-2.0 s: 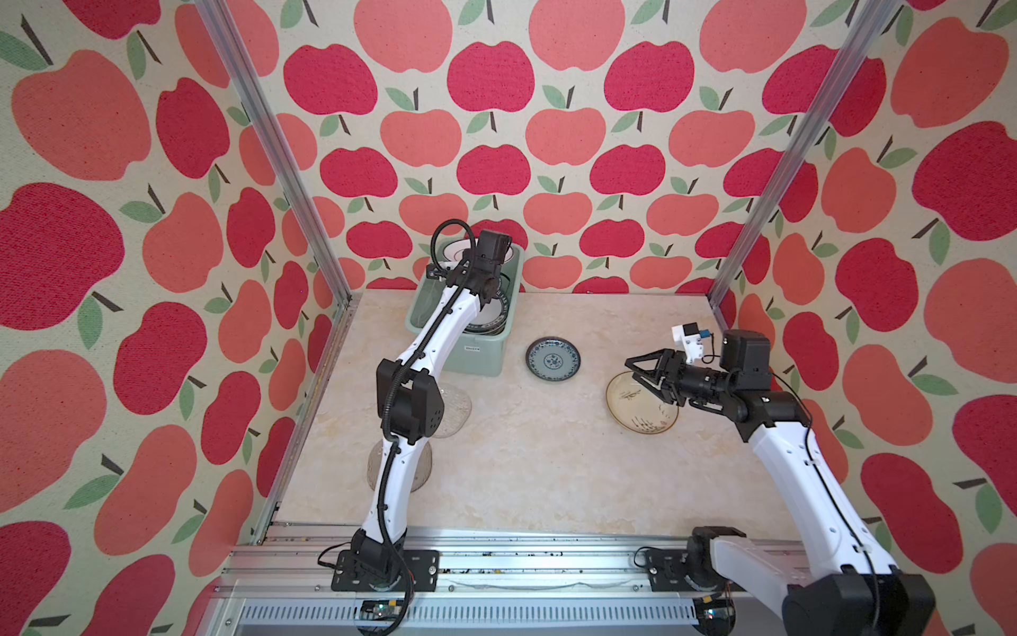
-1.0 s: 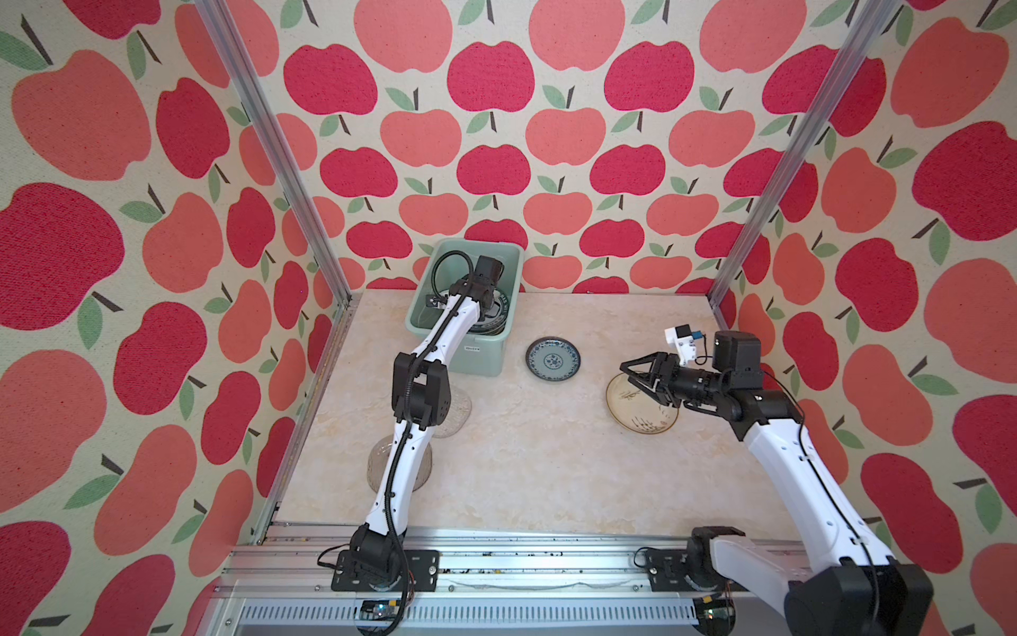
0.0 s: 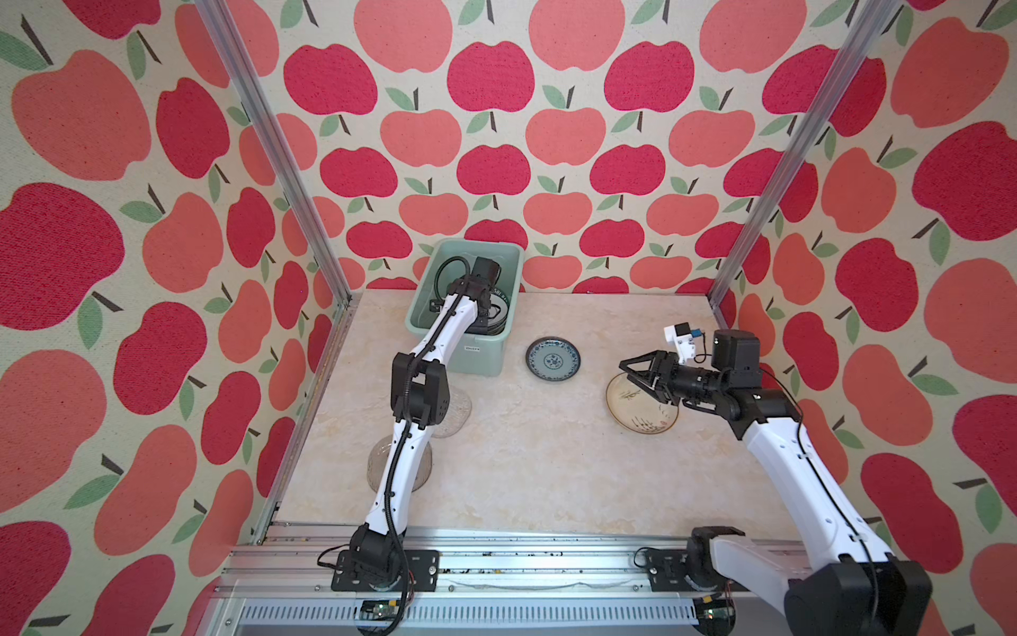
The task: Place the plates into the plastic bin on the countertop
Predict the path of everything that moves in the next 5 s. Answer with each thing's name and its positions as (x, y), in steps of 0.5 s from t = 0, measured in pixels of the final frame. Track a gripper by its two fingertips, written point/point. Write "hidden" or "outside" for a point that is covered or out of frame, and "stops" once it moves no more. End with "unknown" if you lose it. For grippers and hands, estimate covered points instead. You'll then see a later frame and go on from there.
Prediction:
left gripper: (474, 313)/(478, 320) (467, 311)/(478, 324) (467, 309)/(480, 322) (466, 306)/(480, 320) (470, 297)/(485, 309) (490, 263)/(504, 276) (502, 258)/(511, 284) (478, 313)/(469, 353) (477, 337)/(461, 374) (485, 334)/(467, 367) (491, 323)/(472, 354)
right gripper: (620, 363)/(628, 378) (618, 361)/(627, 376) (618, 359)/(626, 375) (618, 359)/(626, 375) (618, 357)/(626, 374) (626, 361)/(636, 377) (640, 372)/(652, 386) (655, 393)/(669, 407) (669, 409)/(686, 428) (666, 415)/(680, 431) (664, 419)/(671, 426)

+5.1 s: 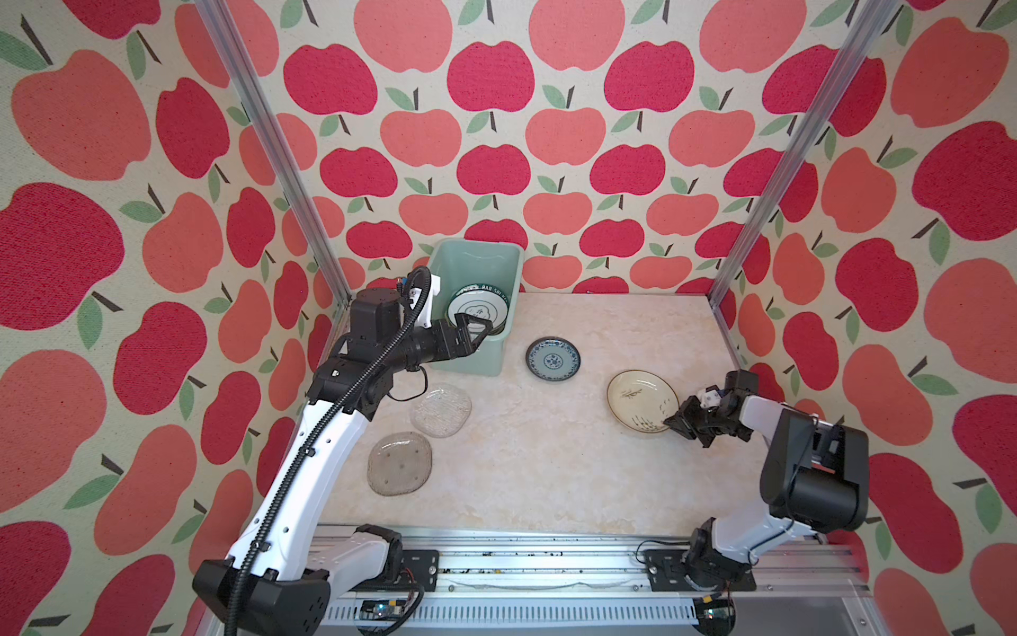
cream floral plate: (644, 401) (642, 394) (594, 373) (566, 377) (564, 378) (566, 376) (524, 317) (486, 268) (471, 266) (474, 284) (475, 299)
left gripper: (493, 321)/(474, 351) (494, 316)/(475, 347) (507, 331)/(502, 351) (539, 347)/(542, 361) (543, 358)/(543, 365) (543, 359)/(543, 366) (501, 315)/(499, 323) (475, 276)/(476, 283) (468, 276)/(471, 282) (475, 294)/(479, 300) (478, 308)/(481, 315)
right gripper: (664, 420)/(669, 425) (663, 415)/(667, 420) (620, 386)/(624, 391) (594, 385)/(597, 390) (593, 386)/(596, 391) (594, 378)/(603, 388) (619, 349)/(630, 363) (611, 353)/(624, 367) (607, 354)/(619, 369) (610, 358)/(621, 372) (613, 361)/(623, 375)

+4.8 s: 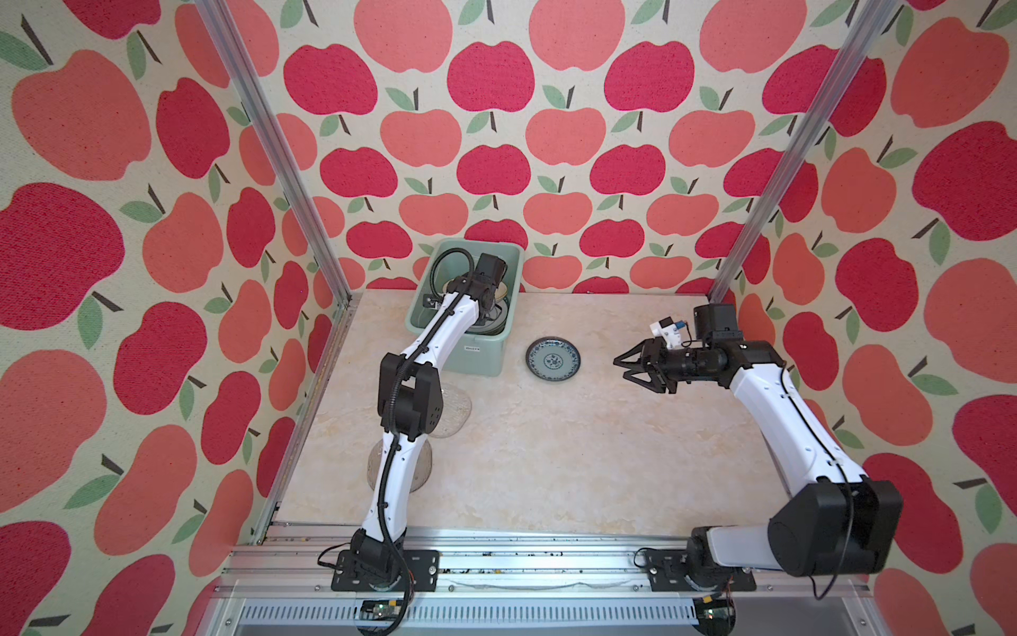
left gripper: (478, 305)/(481, 312) (477, 313)/(480, 320) (474, 314)/(479, 321) (471, 312)/(478, 322) (469, 297)/(481, 308) (470, 276)/(484, 289) (475, 283)/(479, 305) (480, 291)/(475, 321) (483, 292)/(477, 322) (483, 292)/(476, 322) (477, 287)/(469, 317)
right gripper: (613, 361)/(623, 375) (613, 361)/(623, 375) (613, 361)/(623, 375) (612, 361)/(622, 375) (611, 360)/(623, 376) (604, 360)/(620, 375) (589, 361)/(601, 376) (574, 363)/(583, 377) (564, 358)/(570, 367) (561, 357)/(564, 362) (572, 355)/(575, 359)

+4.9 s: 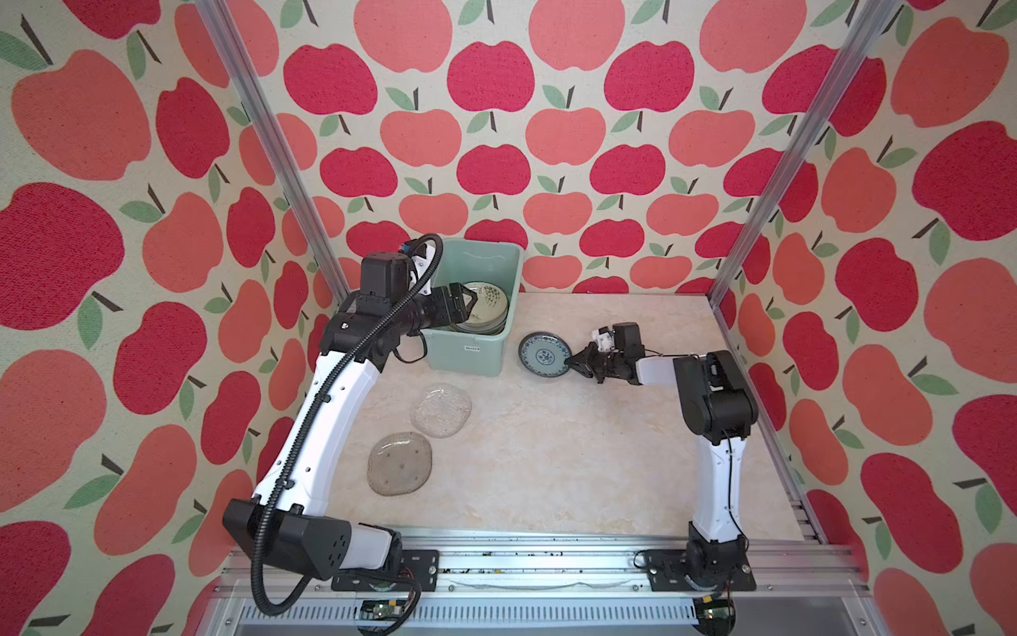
blue patterned plate: (545, 355) (572, 332) (576, 338) (577, 340) (575, 336) (572, 331) (517, 263) (479, 254) (467, 273) (469, 291) (472, 300)
left gripper: (475, 288)/(469, 318) (485, 285)/(470, 312) (521, 303)/(516, 323) (545, 315)/(545, 330) (551, 321)/(550, 332) (556, 327)/(554, 334) (506, 270)/(505, 277) (476, 263)/(478, 270) (472, 282)/(475, 289) (476, 299)/(479, 306) (477, 308)/(480, 314)
right gripper: (566, 359)/(569, 364) (596, 335)/(599, 340) (602, 340)/(604, 345) (606, 341)/(609, 347) (609, 335)/(614, 344) (611, 328)/(619, 341) (625, 325)/(636, 339) (627, 326)/(638, 341) (624, 329)/(635, 344) stops

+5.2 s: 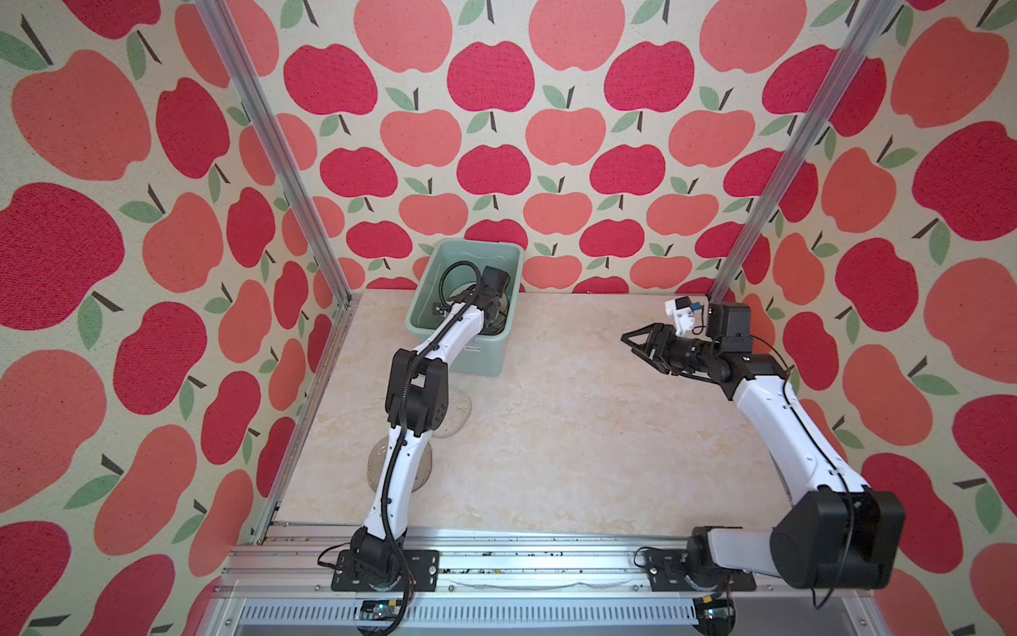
left gripper: (477, 310)/(480, 316) (477, 310)/(481, 316) (470, 309)/(480, 319) (470, 279)/(483, 294) (475, 225)/(488, 245) (421, 306)/(434, 338) (379, 373)/(397, 402) (369, 372)/(388, 393) (375, 376)/(394, 395) (385, 378)/(404, 397) (398, 374)/(416, 392)
right gripper: (621, 335)/(632, 350) (620, 337)/(631, 351) (620, 337)/(631, 352) (612, 338)/(623, 353) (597, 340)/(609, 353) (550, 381)/(562, 397) (510, 417)/(522, 436) (494, 420)/(506, 439) (485, 425)/(498, 443) (477, 430)/(491, 446) (469, 427)/(484, 444)

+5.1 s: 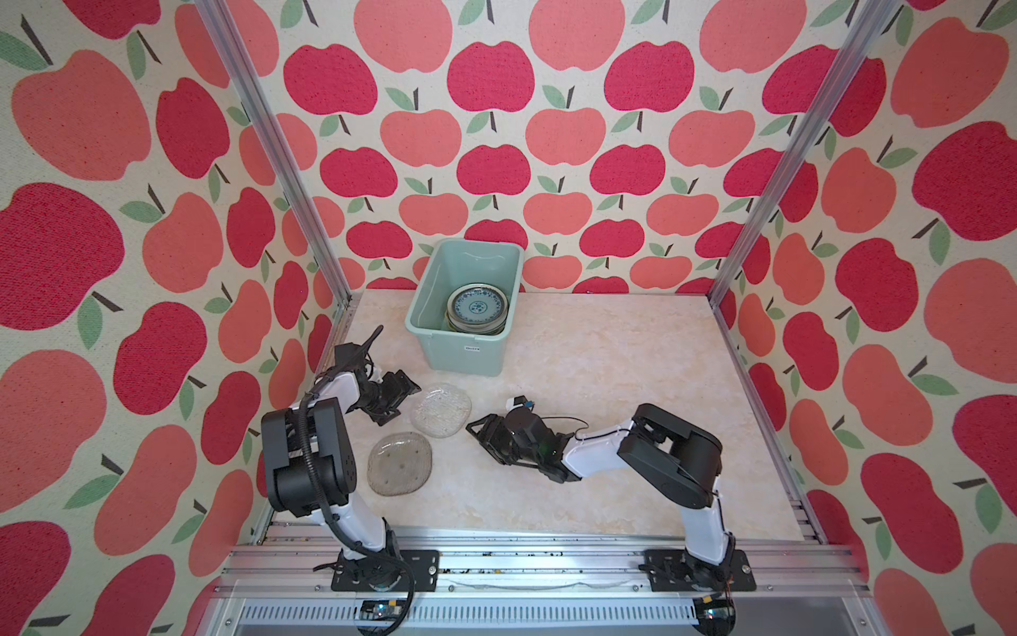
clear glass plate: (442, 410) (448, 410) (459, 410) (466, 412) (486, 409) (514, 391) (528, 399) (530, 395) (524, 382) (490, 294) (461, 267)
left gripper: (402, 372)/(420, 390) (416, 370)/(434, 386) (431, 374)/(447, 390) (431, 372)/(447, 387) (436, 368)/(446, 386) (464, 374)/(453, 398) (498, 390)/(494, 403) (508, 389)/(507, 398) (502, 378)/(501, 385) (481, 307)/(481, 315) (464, 281)/(467, 288)
right gripper: (467, 426)/(481, 444) (461, 417)/(477, 436) (464, 417)/(478, 436) (478, 428)/(482, 433) (502, 426)/(507, 431) (537, 406)/(540, 411) (553, 409)/(556, 414) (565, 401)/(571, 410) (574, 386)/(585, 402) (606, 356)/(618, 372) (620, 343)/(632, 358)

